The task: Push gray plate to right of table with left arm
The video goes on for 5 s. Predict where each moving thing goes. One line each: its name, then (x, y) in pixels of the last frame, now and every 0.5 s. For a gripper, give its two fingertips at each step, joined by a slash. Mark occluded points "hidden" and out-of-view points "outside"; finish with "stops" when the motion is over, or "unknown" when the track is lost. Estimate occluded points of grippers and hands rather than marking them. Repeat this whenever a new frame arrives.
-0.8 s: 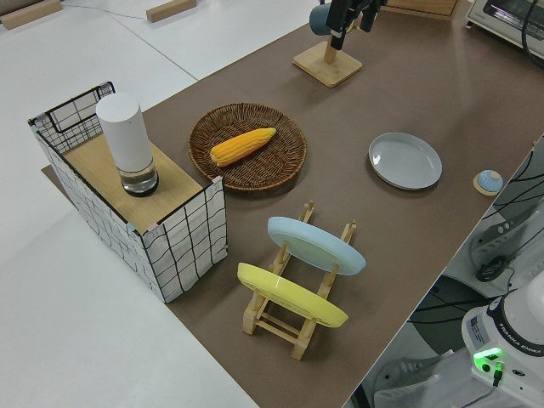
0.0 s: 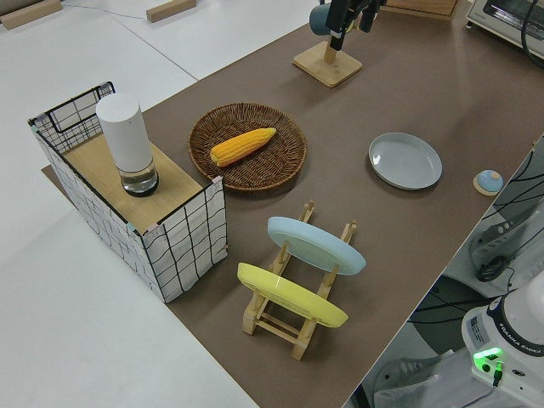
black robot gripper: (336, 48)/(365, 31) (329, 62)/(357, 43) (323, 76)/(350, 54) (332, 99)/(356, 75) (350, 127)/(371, 102) (369, 155)/(385, 130) (381, 179)/(396, 152) (390, 191)/(404, 165) (396, 191)/(407, 170) (399, 187)/(406, 173) (402, 182)/(405, 176)

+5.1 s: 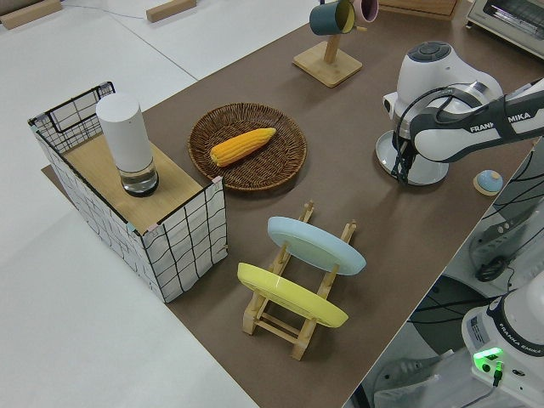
gray plate: (412, 157) (424, 145) (435, 134) (447, 124) (458, 115) (466, 109) (473, 104) stops
black robot gripper: (402, 182)/(405, 177) (415, 168)/(417, 163) (427, 157)/(429, 152) (438, 147)/(441, 141) (450, 136)/(452, 131) (456, 129)/(459, 124) (462, 123)/(465, 117) (455, 125)/(463, 113) (448, 126)/(460, 108) (433, 125)/(448, 103) (408, 118)/(425, 95)

